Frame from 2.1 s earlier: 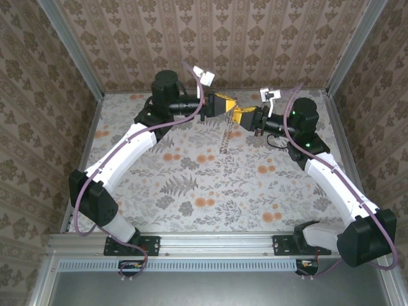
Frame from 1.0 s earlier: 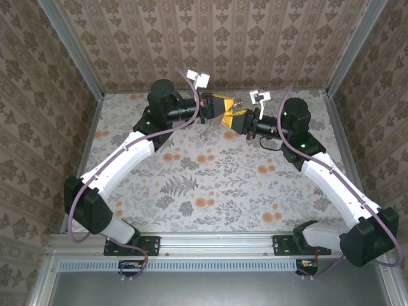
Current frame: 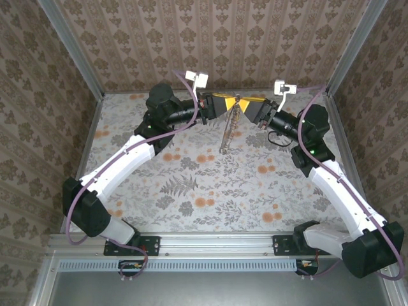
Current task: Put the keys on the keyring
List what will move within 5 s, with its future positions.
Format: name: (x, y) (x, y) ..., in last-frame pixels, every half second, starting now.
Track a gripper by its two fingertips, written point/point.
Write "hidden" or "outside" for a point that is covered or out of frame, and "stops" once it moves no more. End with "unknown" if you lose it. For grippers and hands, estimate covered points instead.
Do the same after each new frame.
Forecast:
metal plate with keyrings: (230, 126) (231, 126) (233, 129) (231, 129) (230, 128) (230, 129) (231, 130) (233, 132) (231, 133) stops
robot's left gripper: (234, 100)/(234, 100) (235, 101)/(235, 101) (235, 101)/(235, 101) (235, 101)/(235, 101) (217, 94)/(221, 101) (223, 105)/(224, 109) (229, 109)/(229, 113) (231, 110)/(232, 114) (230, 105)/(231, 110) (232, 107)/(233, 112) (233, 112)/(233, 115)
robot's right gripper: (241, 101)/(243, 99) (240, 98)/(241, 97) (239, 98)/(240, 98) (239, 98)/(239, 98) (241, 98)/(241, 98) (235, 106)/(235, 106) stops

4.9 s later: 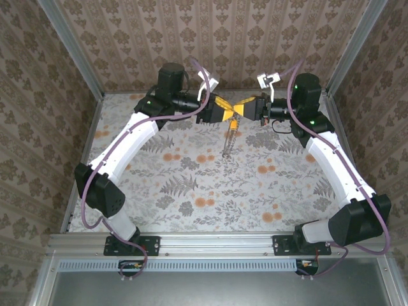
metal plate with keyrings: (231, 135) (231, 137) (232, 127) (234, 124) (236, 120) (235, 119) (234, 119) (233, 119) (232, 119) stops
yellow key tag: (233, 124) (234, 126) (235, 117) (237, 112) stops
robot's left gripper: (233, 111)/(233, 115) (235, 112)/(235, 112) (235, 105)/(235, 105) (238, 101)/(238, 101) (238, 98)/(238, 98) (238, 97)/(238, 97) (234, 95)/(234, 95) stops
robot's right gripper: (235, 107)/(235, 107) (235, 107)/(235, 106) (251, 114)/(254, 110) (241, 118)/(244, 114) (237, 116)/(237, 115) (231, 119)/(231, 119) (248, 113)/(252, 109) (246, 95)/(247, 95) (242, 91)/(243, 91) (239, 92)/(239, 92) (239, 91)/(239, 91)

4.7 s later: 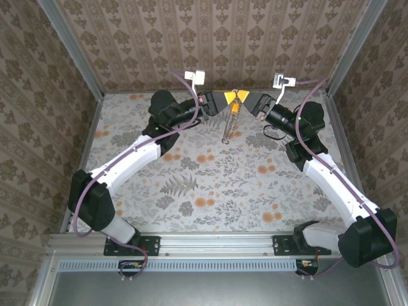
metal plate with keyrings: (231, 119) (230, 123) (228, 128) (227, 131) (226, 132) (225, 132) (229, 130) (231, 129) (227, 131) (230, 128) (234, 127)
yellow key tag: (235, 108) (234, 112) (233, 115) (232, 119) (230, 119) (229, 120) (229, 120) (230, 120) (229, 120) (230, 119) (235, 117)
robot's left gripper: (235, 95)/(235, 95) (234, 94)/(235, 95) (214, 90)/(218, 95) (222, 99)/(223, 103) (225, 103)/(226, 107) (228, 104)/(229, 107) (229, 105)/(230, 107) (229, 106)/(230, 108) (229, 109)/(229, 111) (230, 108)/(230, 108) (234, 105)/(234, 105)
robot's right gripper: (239, 92)/(239, 92) (238, 91)/(238, 91) (240, 94)/(240, 94) (233, 104)/(233, 104) (233, 105)/(233, 105) (231, 104)/(231, 104) (231, 104)/(231, 104) (231, 104)/(231, 104) (231, 104)/(231, 104) (232, 104)/(232, 104) (248, 112)/(252, 108)

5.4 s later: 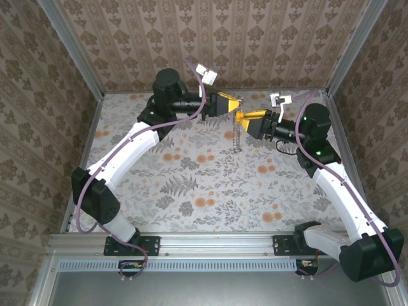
metal plate with keyrings: (237, 126) (236, 124) (237, 129) (227, 123) (228, 125) (230, 127) (232, 128) stops
yellow key tag: (239, 116) (238, 119) (235, 118) (224, 121) (227, 121) (231, 121) stops
robot's left gripper: (238, 104)/(238, 104) (239, 104)/(239, 104) (237, 103)/(237, 103) (236, 101)/(236, 101) (237, 102)/(237, 102) (234, 103)/(234, 103) (227, 104)/(231, 109) (225, 104)/(230, 113) (221, 110)/(226, 119) (222, 119)/(226, 129) (226, 121)/(229, 130)
robot's right gripper: (241, 121)/(245, 116) (238, 121)/(239, 119) (237, 120)/(237, 120) (225, 121)/(225, 121) (230, 119)/(230, 119) (233, 121)/(233, 121) stops

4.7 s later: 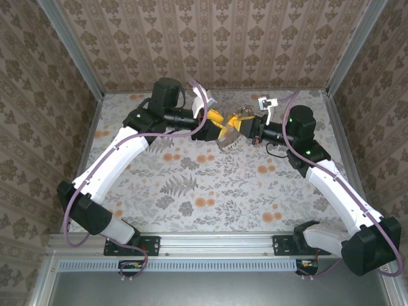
yellow key tag: (233, 121) (232, 121) (233, 122) (239, 124) (242, 126) (241, 127) stops
robot's left gripper: (223, 121)/(226, 131) (227, 123)/(230, 129) (229, 126)/(229, 126) (227, 126)/(227, 126) (226, 125)/(226, 125) (228, 127)/(228, 128) (226, 125)/(226, 125) (229, 128)/(229, 128) (229, 129)/(229, 129) (231, 129)/(231, 129) (234, 132)/(234, 132)
robot's right gripper: (235, 122)/(235, 121) (235, 122)/(235, 121) (235, 123)/(235, 123) (242, 125)/(242, 125) (244, 128)/(244, 127) stops

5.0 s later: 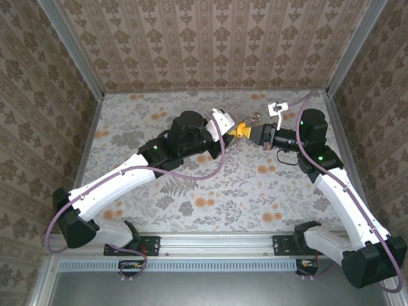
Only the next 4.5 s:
metal plate with keyrings: (238, 133) (240, 131) (241, 128) (240, 126) (240, 127) (240, 127) (239, 127) (235, 127) (232, 131) (230, 136)
yellow key tag: (240, 130) (243, 127) (244, 122) (242, 117) (242, 117) (242, 117) (242, 118) (241, 120) (237, 123) (233, 127)
robot's left gripper: (234, 132)/(234, 132) (236, 131)/(236, 131) (235, 126)/(235, 126) (234, 124)/(234, 124) (234, 124)/(234, 124) (235, 124)/(235, 124) (235, 124)/(235, 124) (224, 113)/(233, 119) (214, 109)/(220, 120) (222, 117)/(223, 122)
robot's right gripper: (244, 130)/(244, 130) (245, 128)/(245, 128) (246, 130)/(250, 129) (253, 117)/(257, 116) (250, 104)/(252, 105) (246, 104)/(248, 104) (247, 104)/(248, 104) (247, 103)/(247, 103) (240, 109)/(240, 108) (236, 113)/(237, 112)

